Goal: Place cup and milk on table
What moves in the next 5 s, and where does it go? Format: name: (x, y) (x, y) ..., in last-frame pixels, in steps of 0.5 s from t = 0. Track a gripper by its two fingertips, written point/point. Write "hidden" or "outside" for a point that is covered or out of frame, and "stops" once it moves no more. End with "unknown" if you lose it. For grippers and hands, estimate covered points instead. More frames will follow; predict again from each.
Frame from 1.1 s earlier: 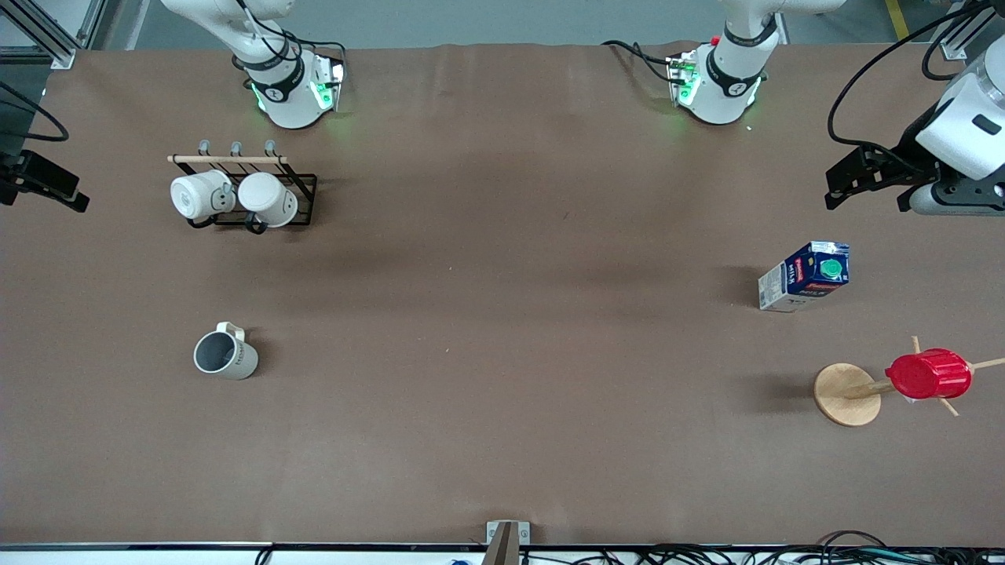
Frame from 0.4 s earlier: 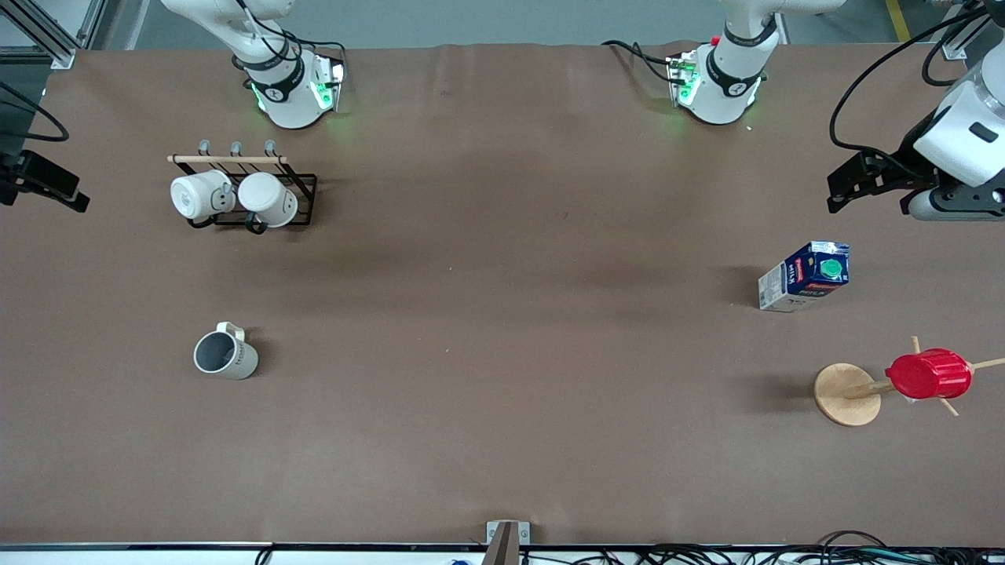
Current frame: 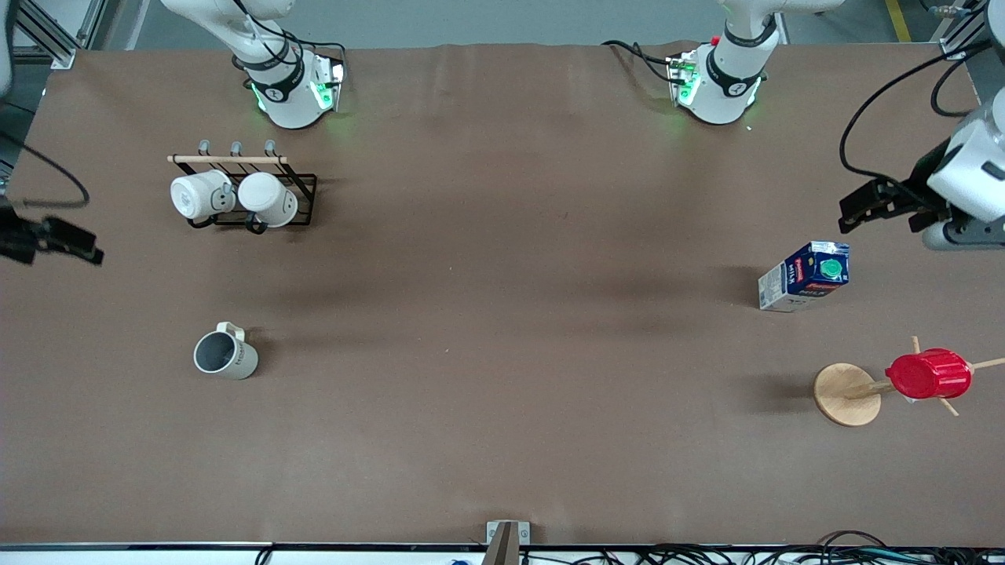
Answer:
grey mug: (226, 353) (226, 353) (226, 353) (226, 353) (226, 352) (296, 333) (411, 312) (488, 299) (500, 298) stops
blue and white milk carton: (804, 276) (804, 276) (804, 276) (804, 276) (804, 276) (805, 277) (805, 283) (773, 290) (678, 289) (588, 286) (557, 287)
robot's left gripper: (843, 230)/(908, 229) (834, 272)/(891, 270) (811, 274)/(862, 271) (808, 270)/(858, 267) (807, 269)/(855, 265) (807, 268)/(847, 265) (813, 271)/(841, 269) (786, 278)/(814, 278) (669, 272)/(696, 274) (589, 268)/(615, 269) (550, 272)/(576, 271)
robot's right gripper: (38, 261)/(100, 261) (127, 339)/(177, 336) (166, 354)/(211, 350) (193, 354)/(218, 352) (203, 355)/(206, 355) (263, 336)/(265, 336) (409, 299)/(411, 299) (473, 294)/(475, 295) (482, 292)/(488, 295) (456, 290)/(492, 304) (274, 300)/(327, 320)

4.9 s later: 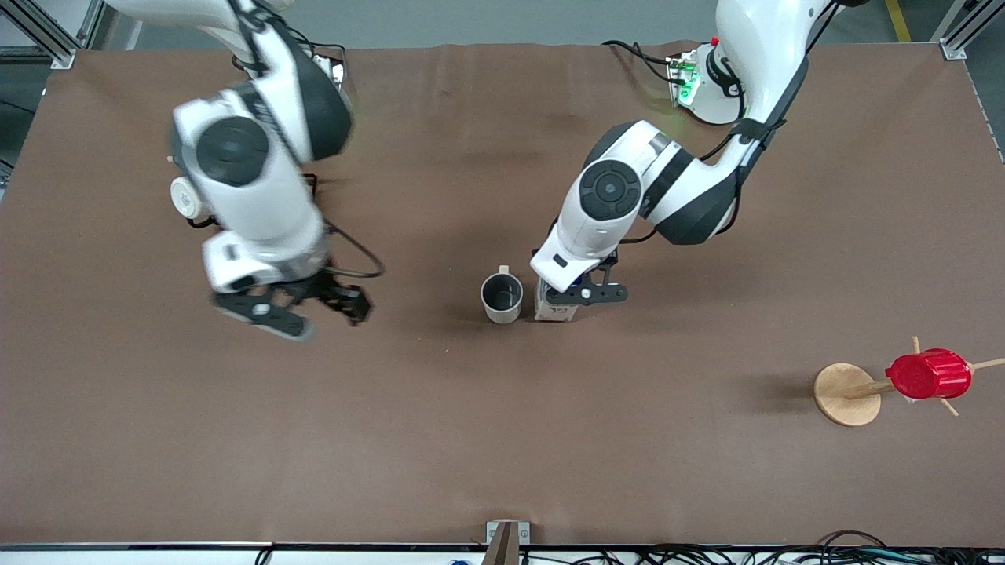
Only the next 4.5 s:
robot's left gripper: (554, 272)/(580, 271) (551, 276)/(577, 275) (550, 275)/(580, 274) (540, 275)/(587, 275) (565, 269)/(618, 267) (659, 263)/(717, 263) (705, 250)/(766, 253) (792, 237)/(857, 246) (815, 213)/(884, 223) (804, 198)/(871, 206)
robot's right gripper: (305, 300)/(356, 320) (120, 280)/(180, 296) (8, 213)/(76, 221) (29, 213)/(94, 218) (31, 213)/(97, 218) stops

